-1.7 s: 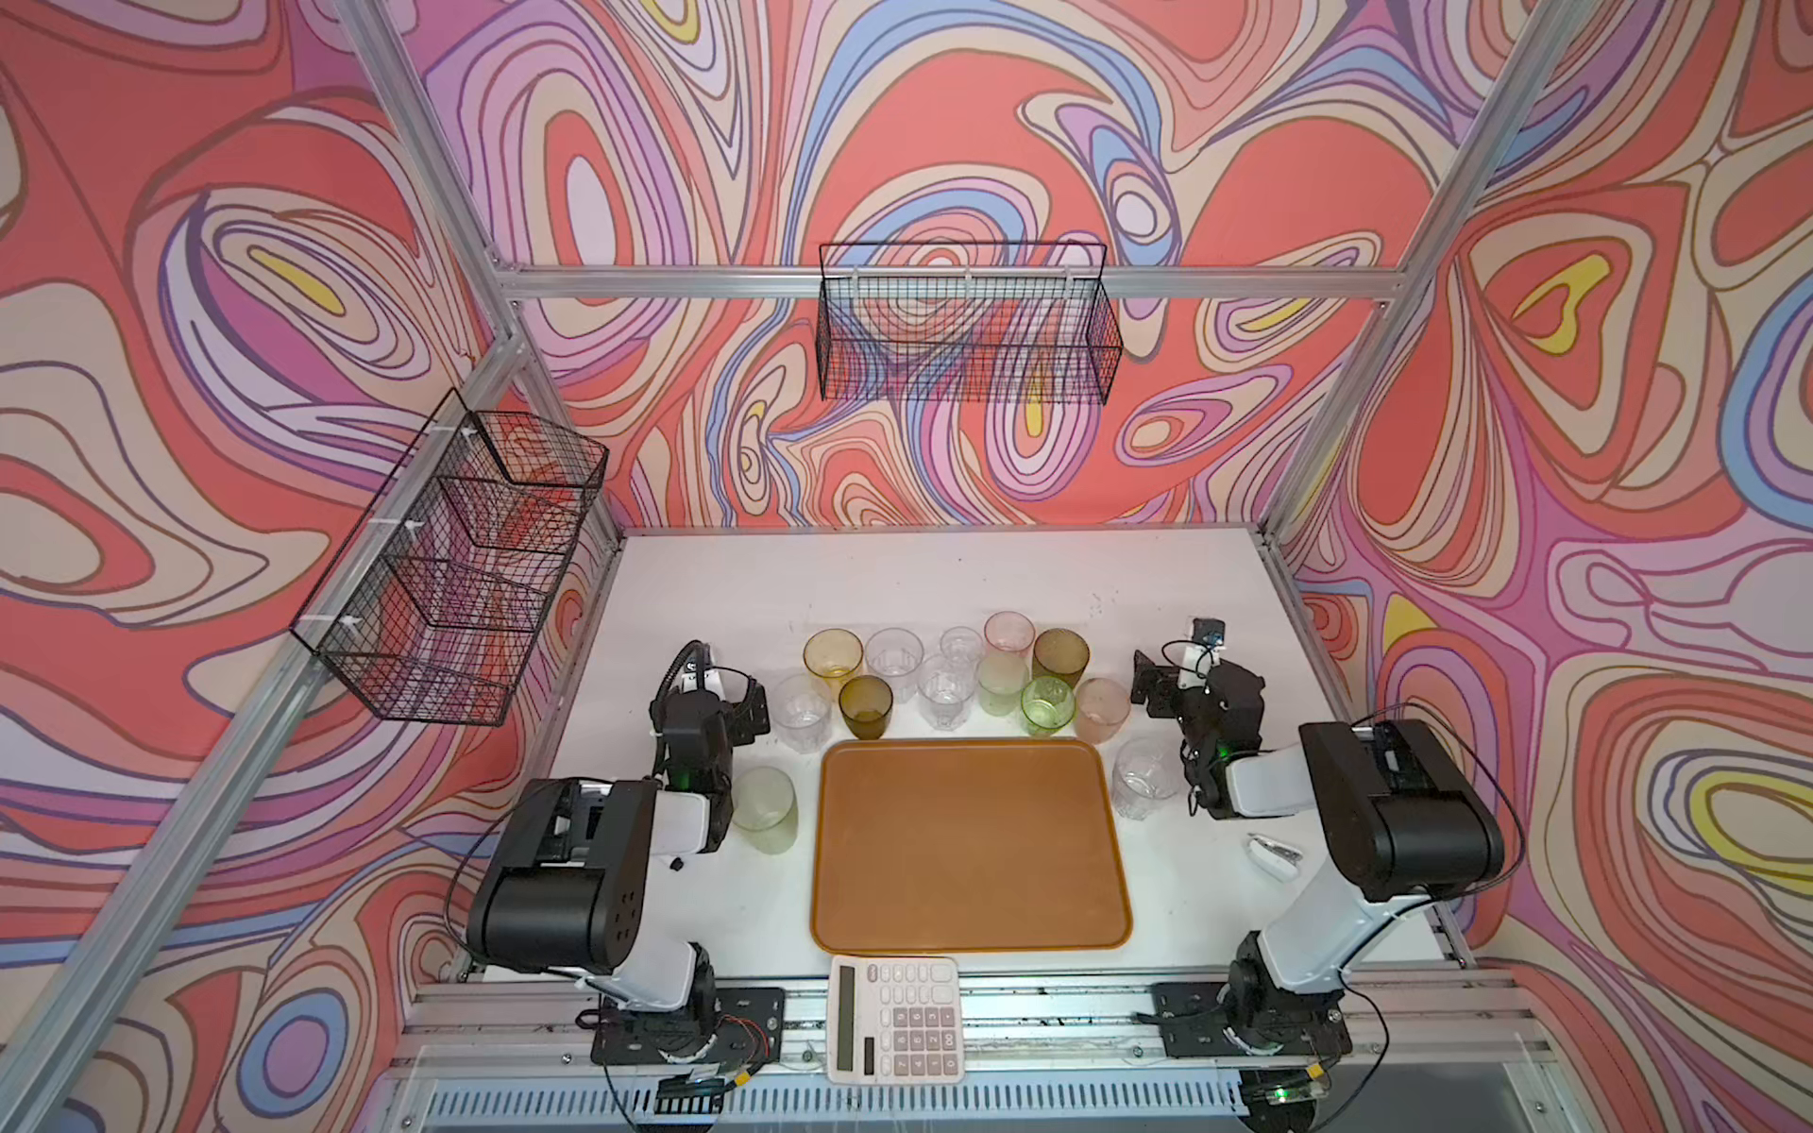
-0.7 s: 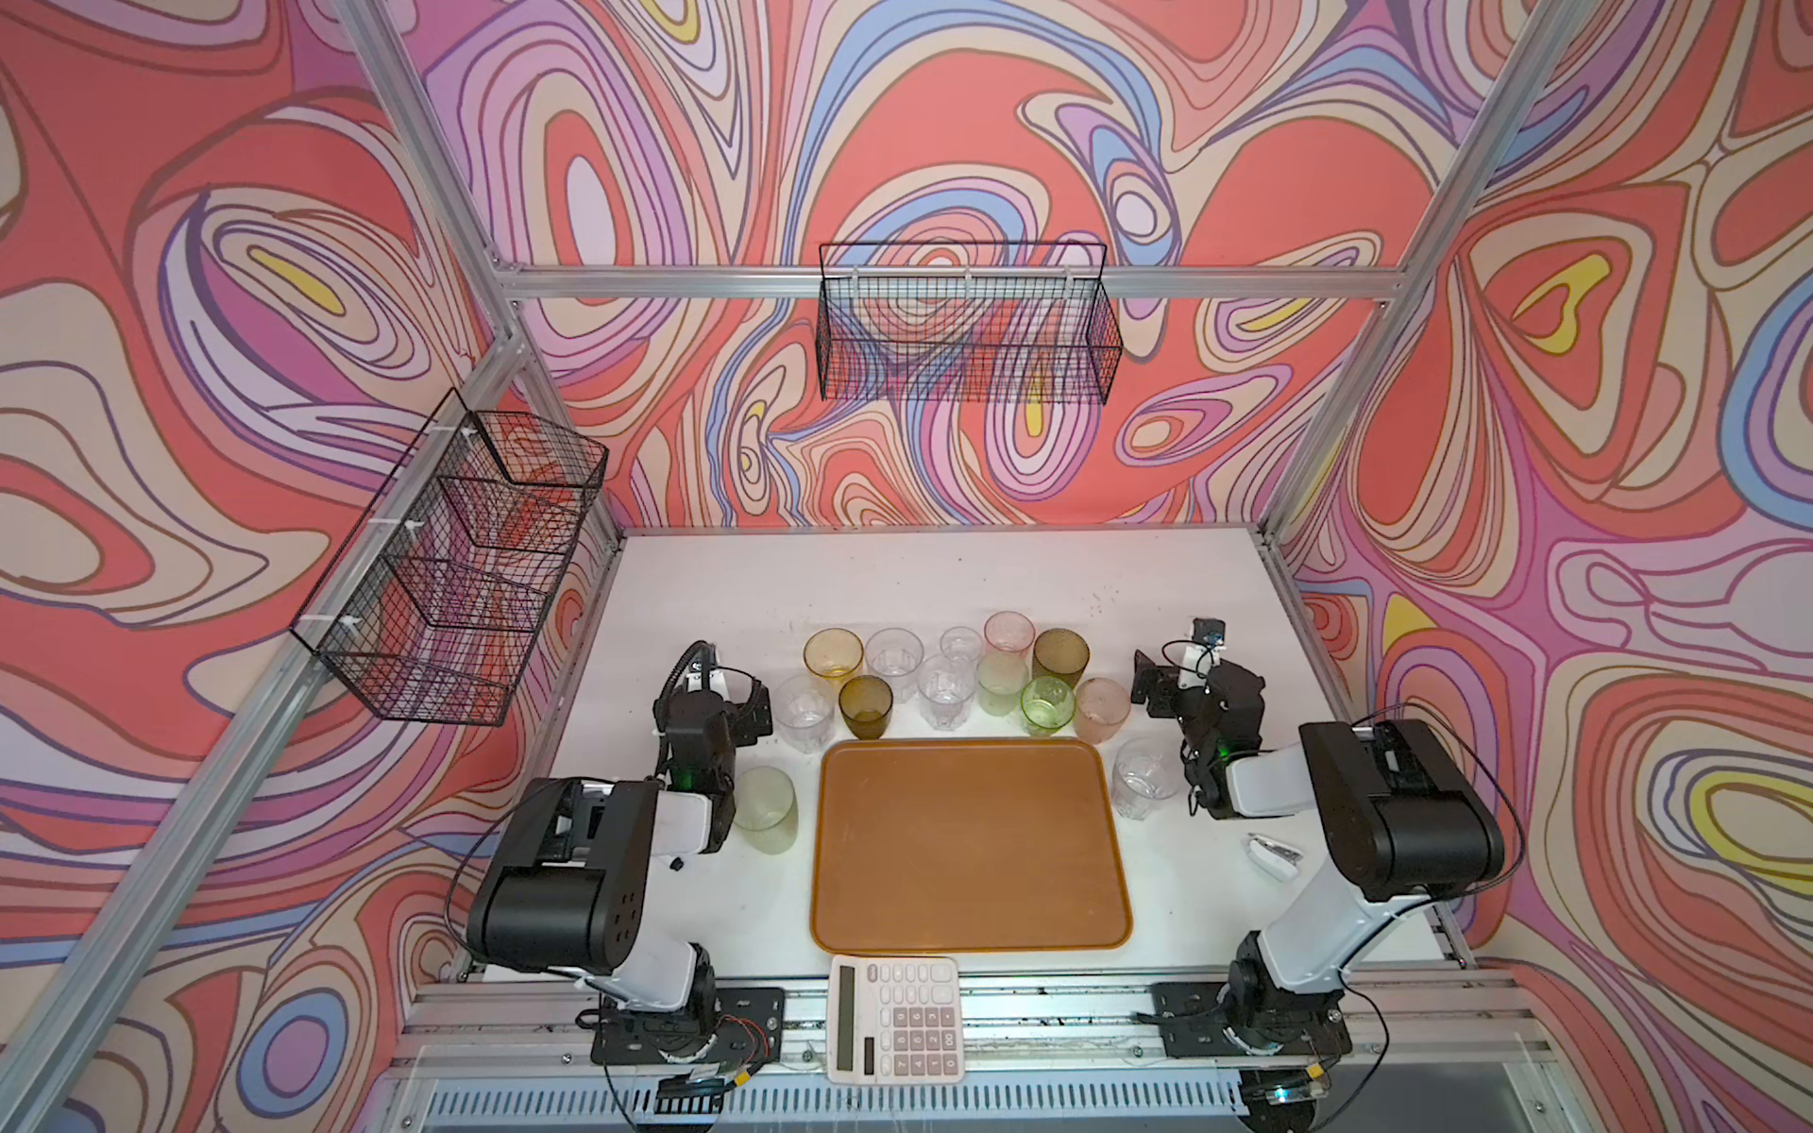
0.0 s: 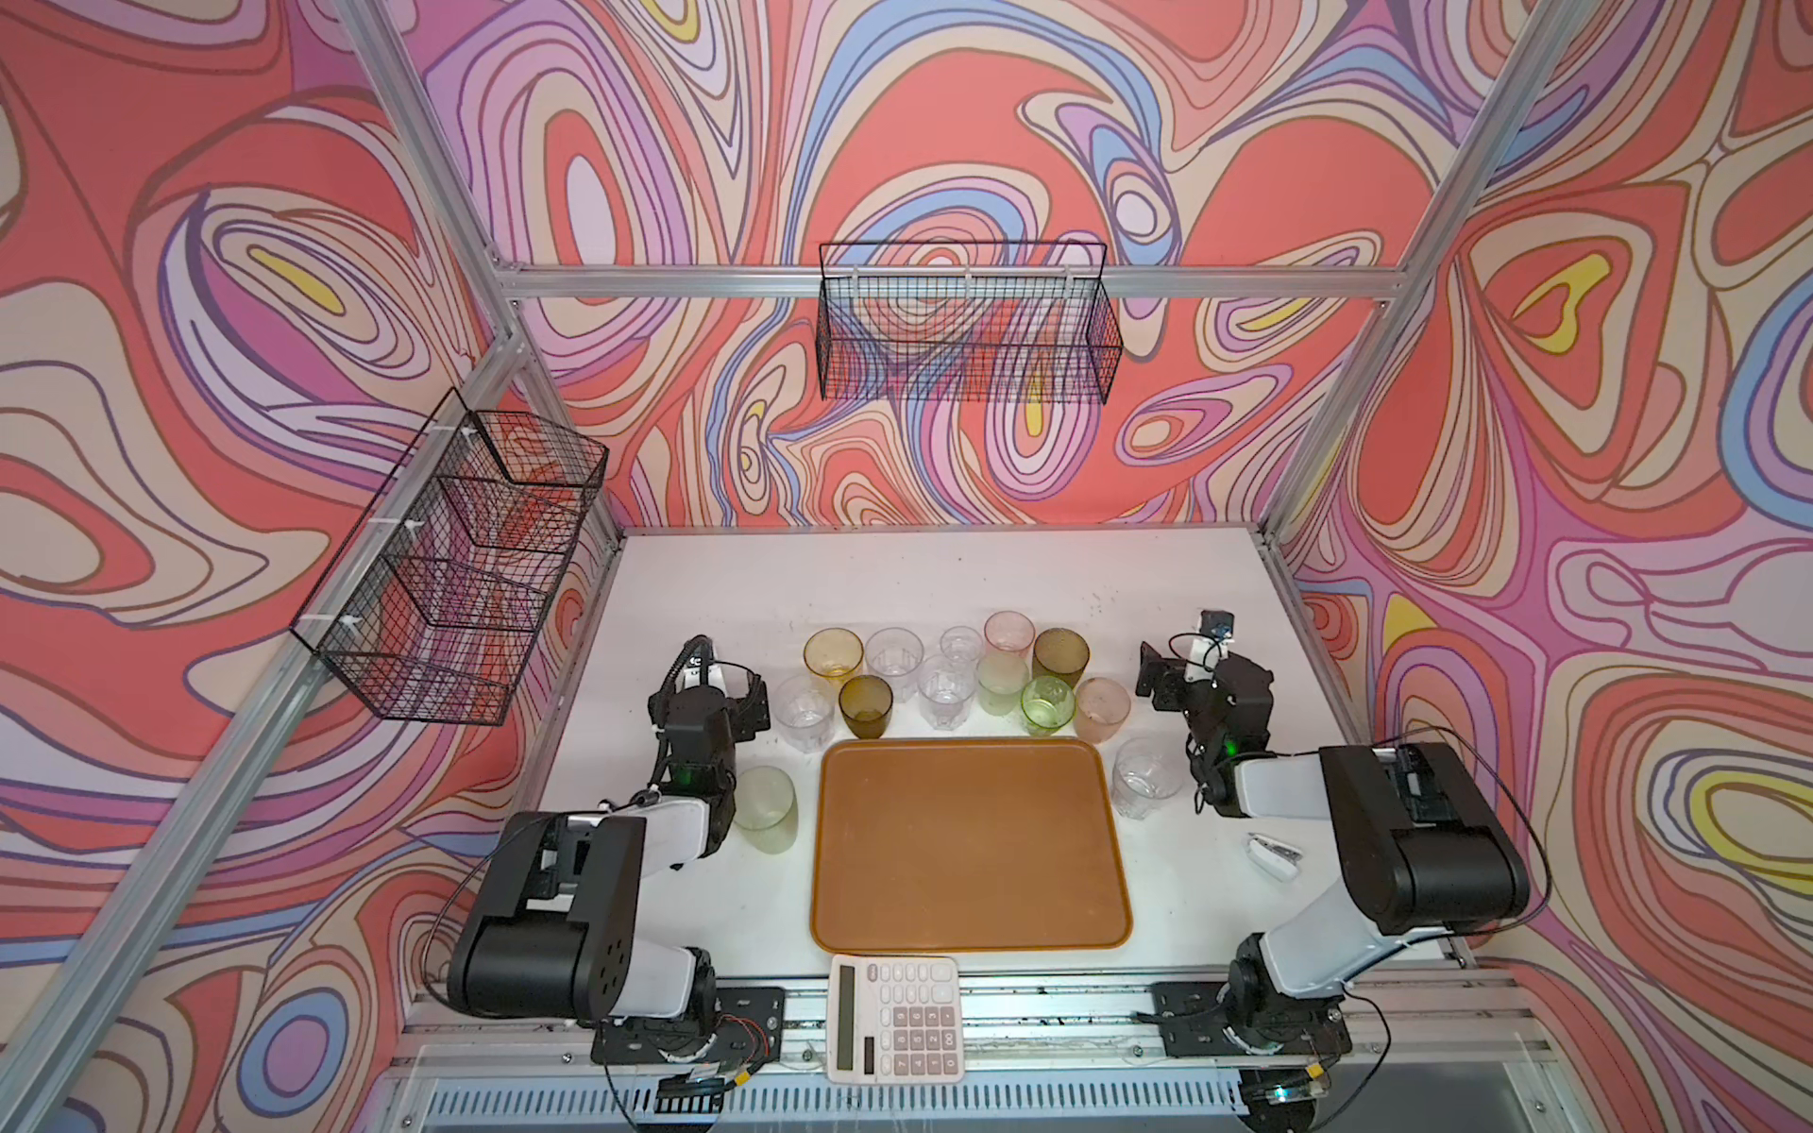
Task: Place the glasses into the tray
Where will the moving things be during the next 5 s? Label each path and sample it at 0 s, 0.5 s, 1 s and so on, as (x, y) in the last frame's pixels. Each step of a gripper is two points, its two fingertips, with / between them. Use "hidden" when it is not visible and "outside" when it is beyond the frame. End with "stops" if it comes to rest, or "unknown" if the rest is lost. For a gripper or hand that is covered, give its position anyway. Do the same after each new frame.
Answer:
robot's left gripper: (678, 684)/(749, 676) (645, 640)/(722, 621) (650, 615)/(733, 597) (729, 643)/(802, 635) (745, 655)/(816, 649) stops
robot's right gripper: (1142, 647)/(1204, 650) (1161, 600)/(1227, 610) (1159, 597)/(1226, 614) (1142, 661)/(1203, 673) (1129, 700)/(1175, 706) (1124, 738)/(1158, 742) (1114, 770)/(1138, 771) (1111, 783)/(1126, 783) (1113, 782)/(1120, 781) (1119, 780)/(1119, 780) (1135, 767)/(1135, 767)

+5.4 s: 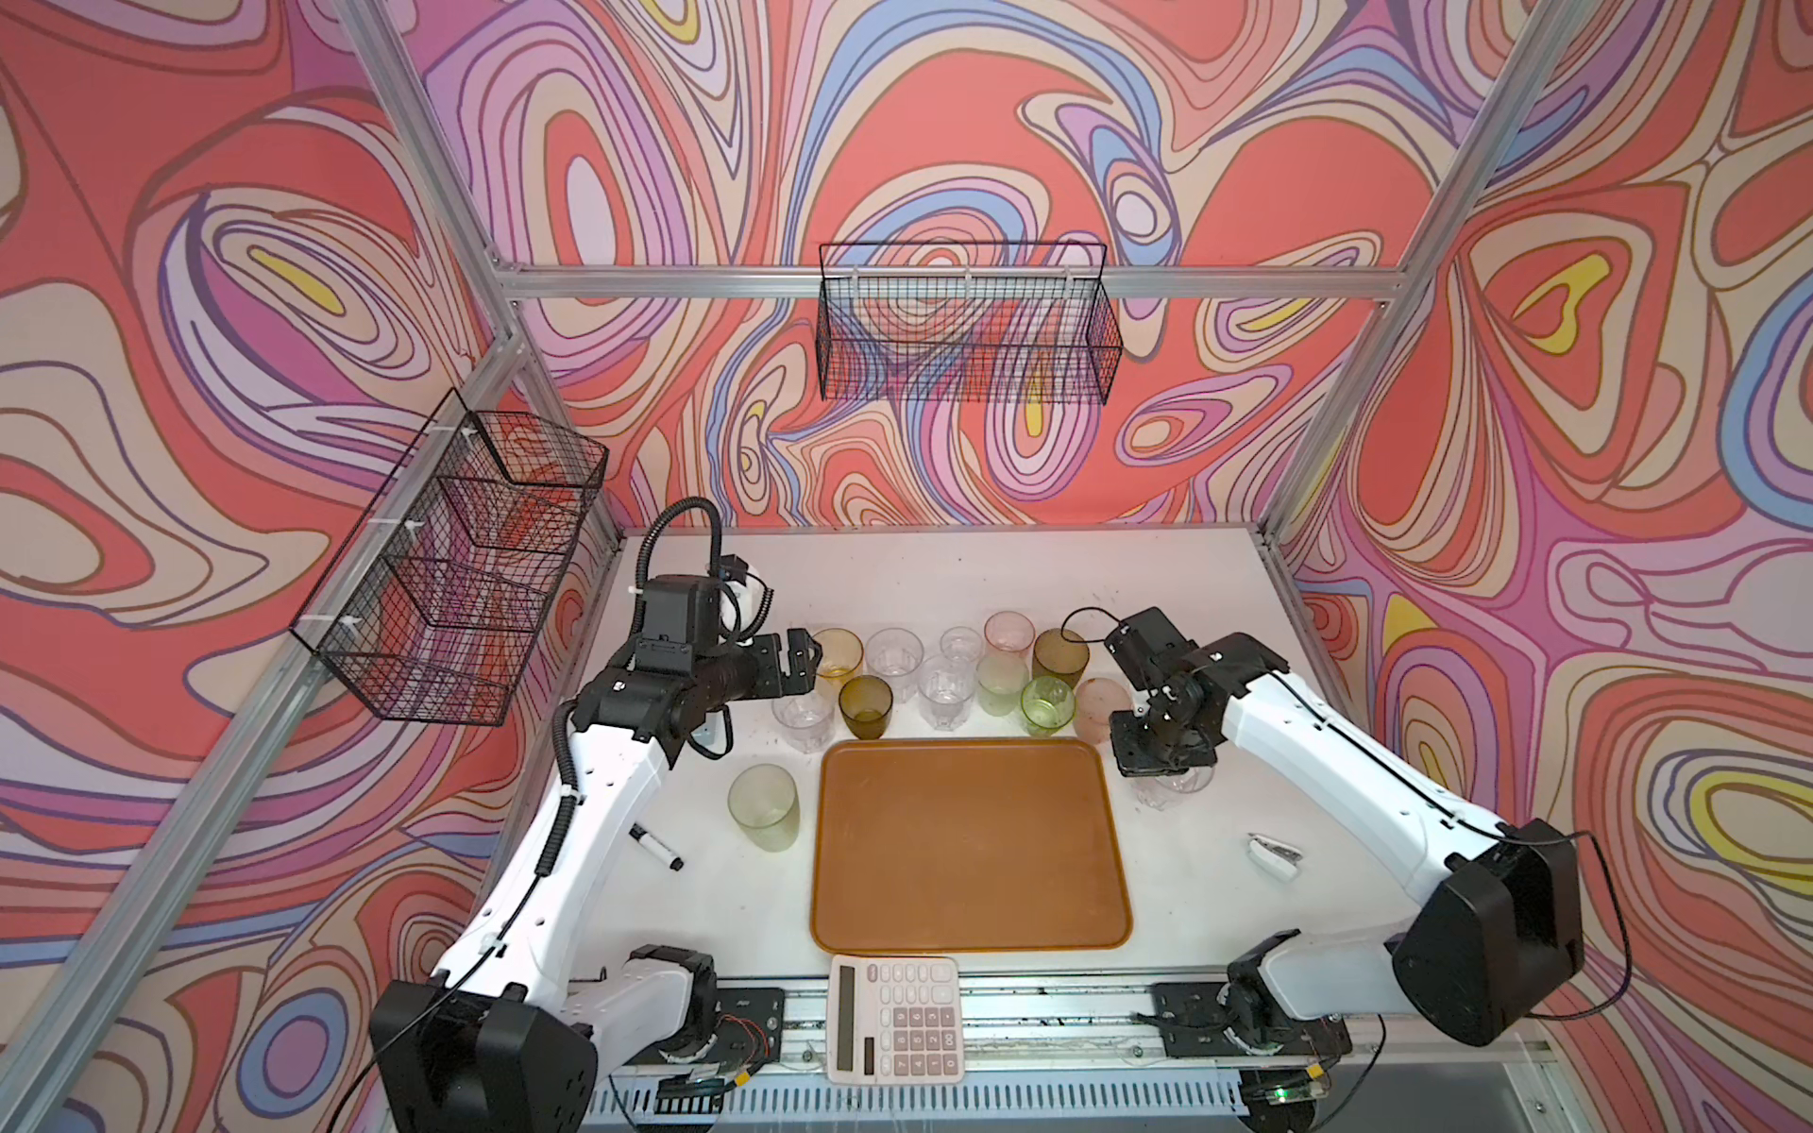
clear glass: (1170, 768) (1170, 785) (1147, 810) (1123, 847) (1111, 868) (1107, 881) (1103, 893) stops
robot's right gripper: (1140, 765)/(1140, 765) (1140, 781)/(1140, 781) (1116, 805)/(1116, 805) (1094, 844)/(1094, 844) (1070, 875)/(1070, 875) (1072, 889)/(1072, 889) (1071, 896)/(1071, 896) (1067, 898)/(1080, 896) (1057, 872)/(1074, 869) (1056, 823)/(1077, 818) (1052, 768)/(1075, 761)

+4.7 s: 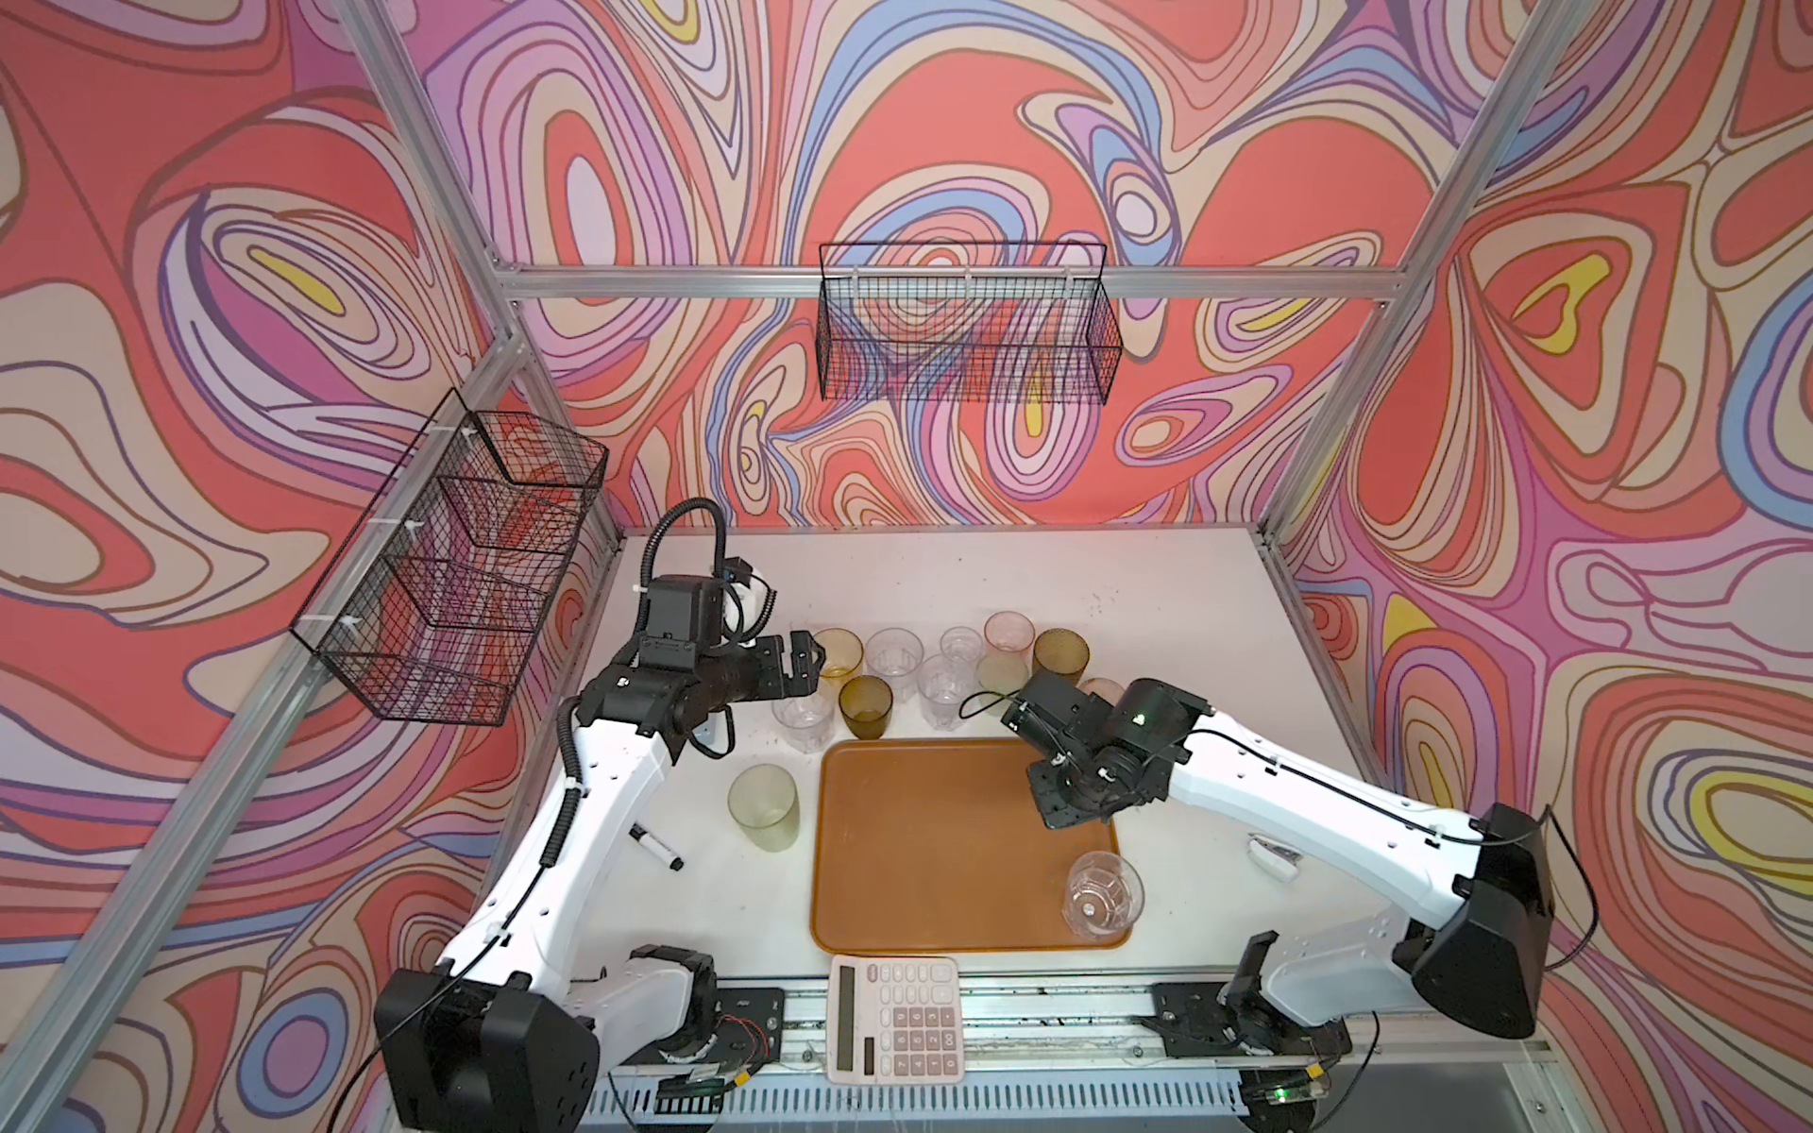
bright green glass: hidden (1045, 705) hidden (1045, 705) (1045, 705) (1045, 705) (1045, 705) (1047, 703) (1055, 710) (1065, 719) (1074, 742)
robot's left gripper: (754, 661)/(823, 655) (761, 663)/(828, 658) (788, 668)/(850, 670) (796, 669)/(856, 671) stops
robot's right gripper: (1052, 803)/(1073, 797) (1053, 754)/(1076, 748) (1032, 730)/(1053, 723) (1018, 723)/(1037, 716) (1016, 721)/(1029, 716) (1020, 718)/(1028, 715) (1025, 712)/(1026, 712) (1027, 710)/(1027, 710) (1033, 703)/(1033, 703) (1042, 707)/(1042, 707) (1053, 744)/(1053, 744)

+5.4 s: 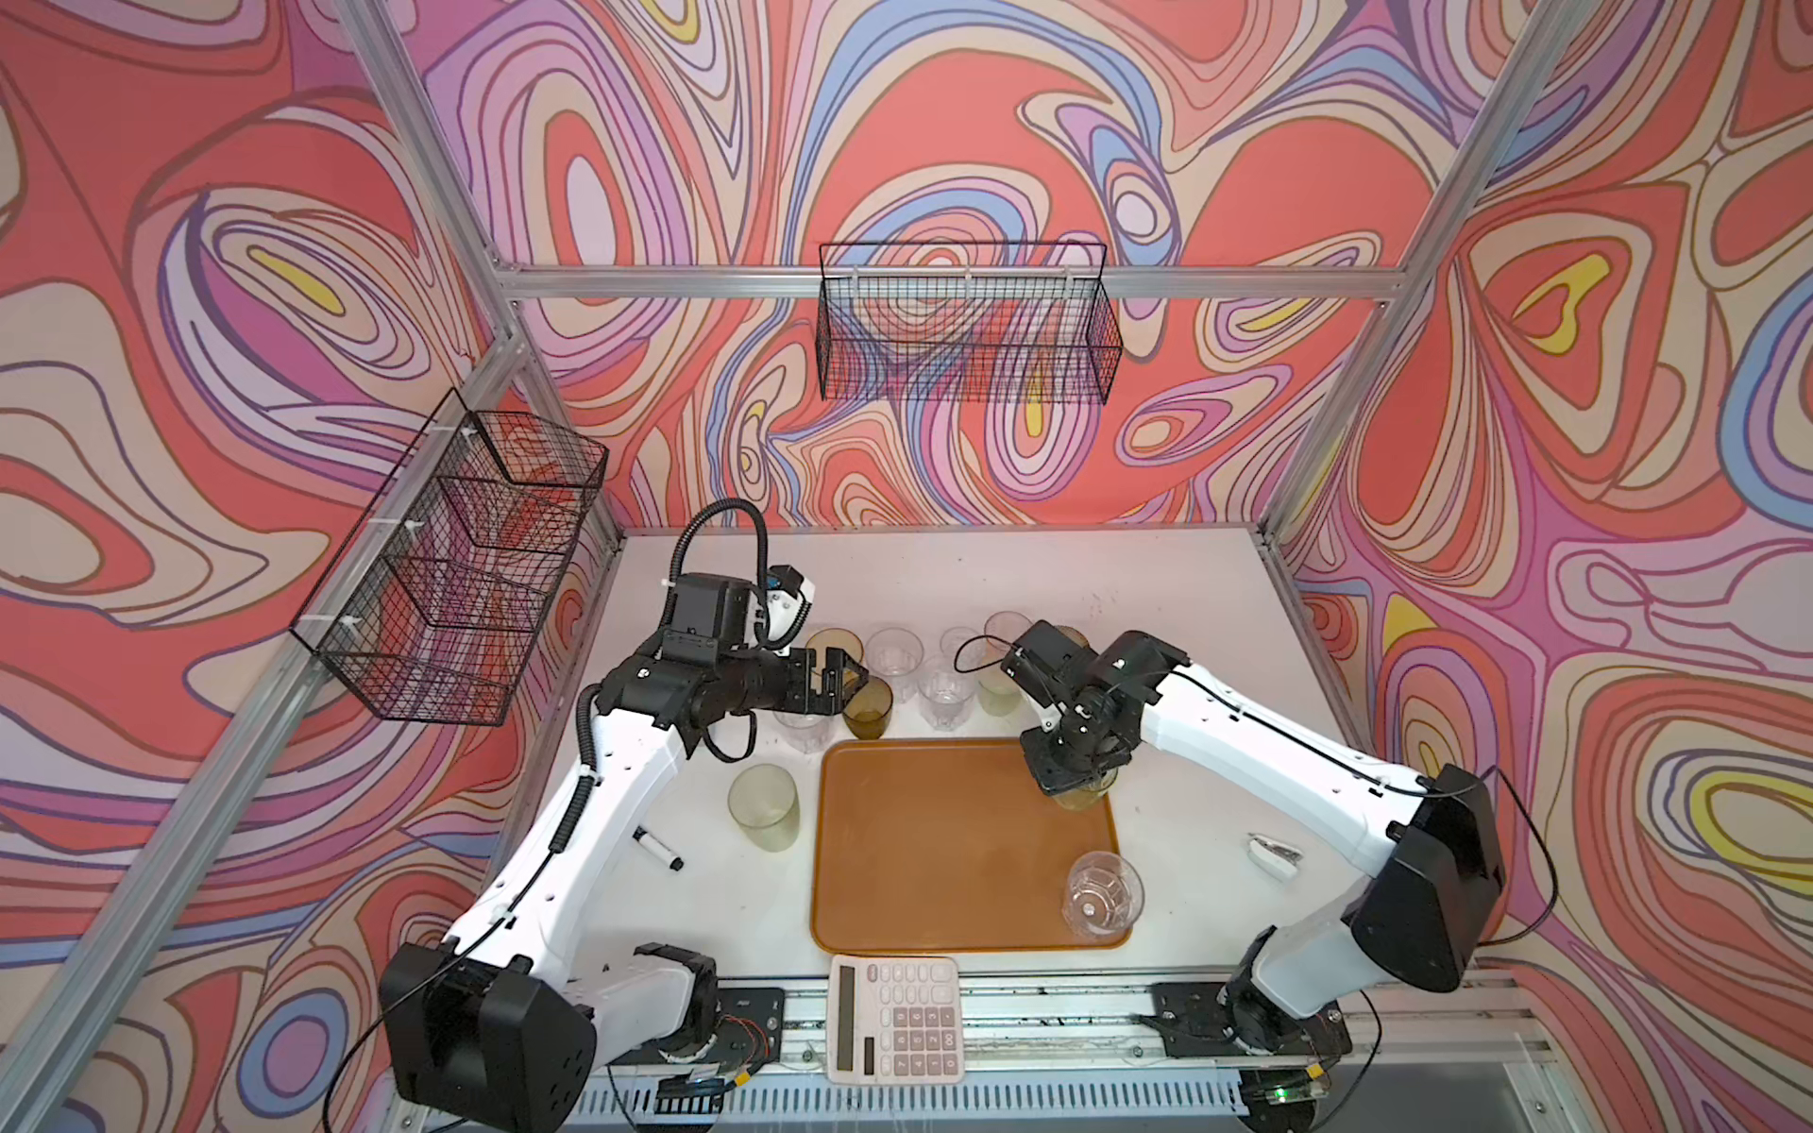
bright green glass: (1079, 776) (1091, 810) (1094, 820) stops
robot's right gripper: (1056, 777)/(1056, 777) (1063, 808)/(1063, 808) (1069, 825)/(1069, 825) (1067, 830)/(1067, 830) (1069, 835)/(1069, 835) (1067, 837)/(1070, 837) (1064, 833)/(1075, 831) (1058, 805)/(1077, 800) (1066, 770)/(1090, 764) (1072, 742)/(1097, 737) (1067, 723)/(1094, 719)

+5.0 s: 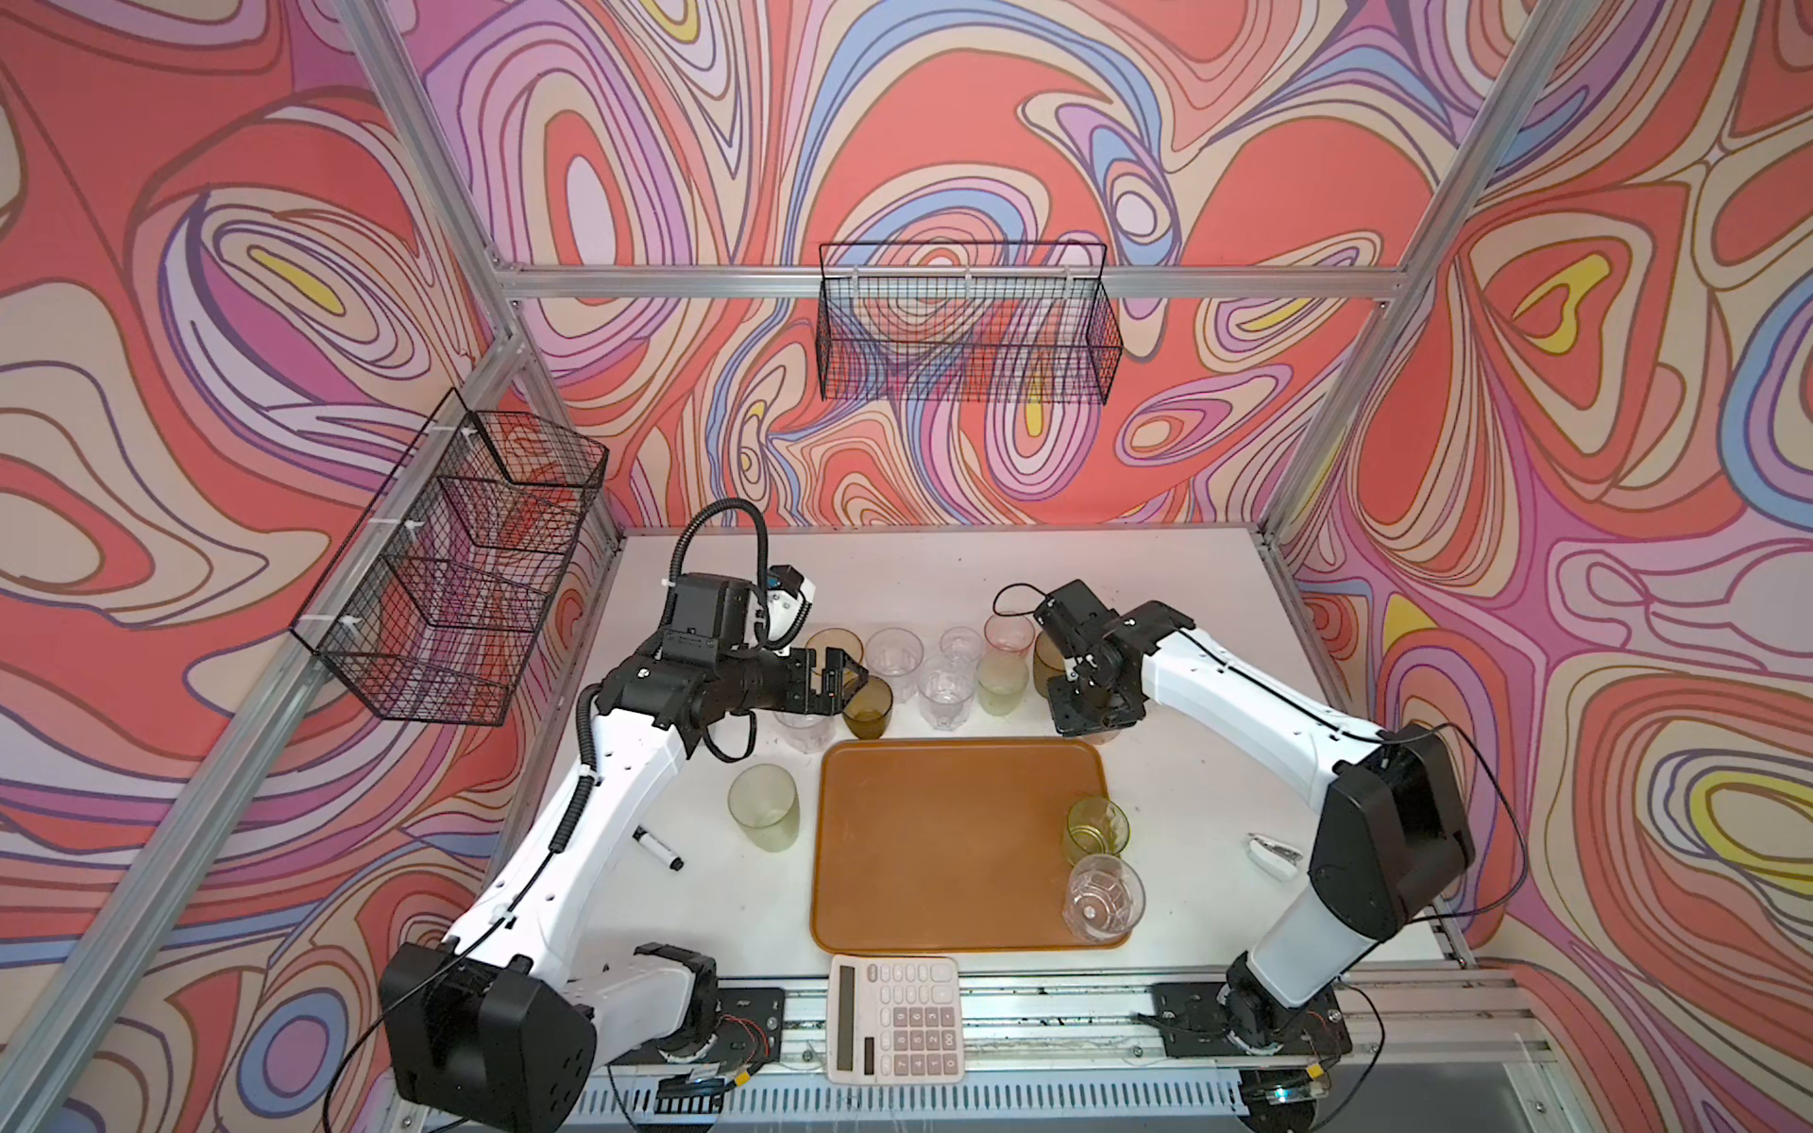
short pink glass: (1102, 708) (1102, 708) (1102, 708) (1102, 708) (1104, 708) (1110, 706) (1120, 707) (1123, 722) (1107, 746) (1093, 763) (1090, 768)
robot's right gripper: (1067, 723)/(1094, 719) (1066, 712)/(1091, 708) (1067, 713)/(1081, 710) (1071, 711)/(1079, 710) (1077, 710)/(1079, 709) (1084, 706)/(1084, 706) (1097, 711)/(1097, 711) (1097, 716)/(1097, 716) (1081, 744)/(1081, 744) (1065, 759)/(1065, 759) (1064, 766)/(1064, 766)

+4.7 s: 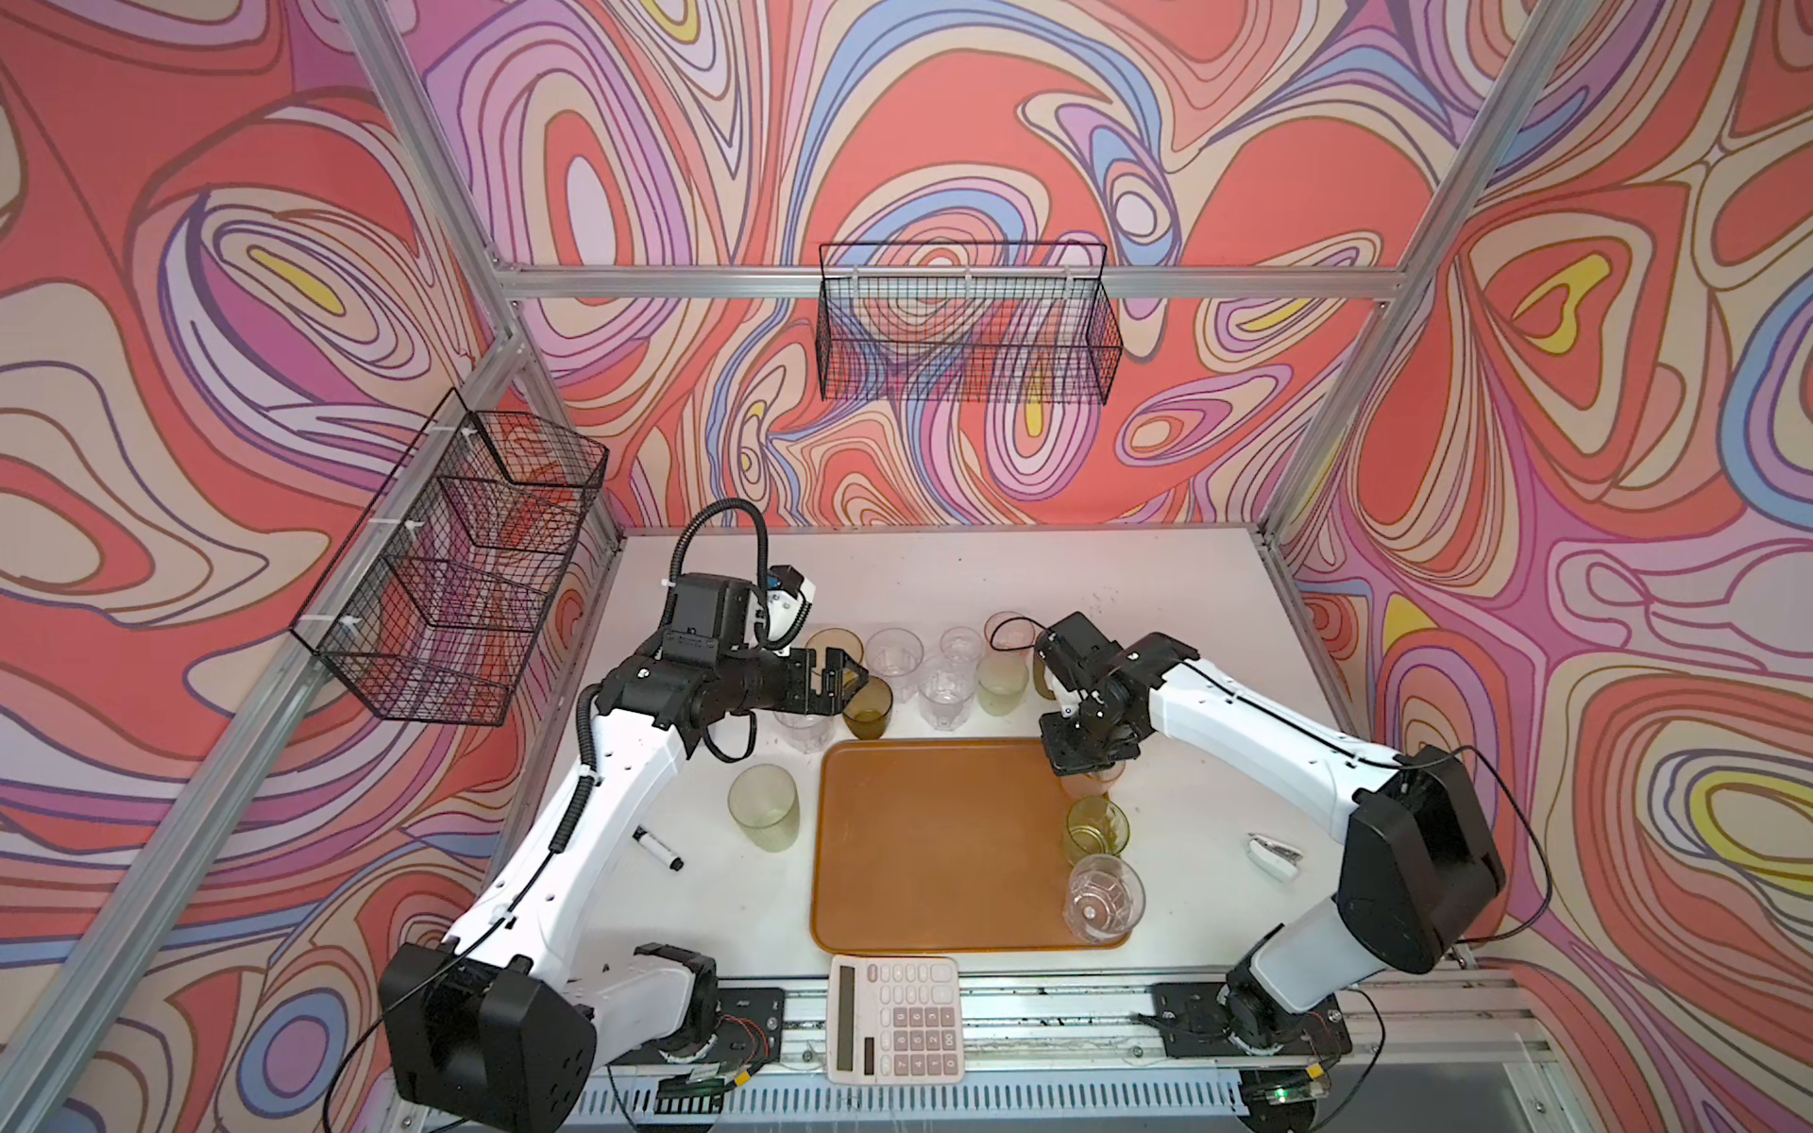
robot's right gripper: (1065, 765)/(1065, 765) (1063, 767)/(1063, 767) (1061, 769)/(1066, 768) (1058, 768)/(1071, 766) (1051, 762)/(1080, 758) (1046, 726)/(1076, 720) (1033, 692)/(1059, 685) (1034, 664)/(1054, 659) stops

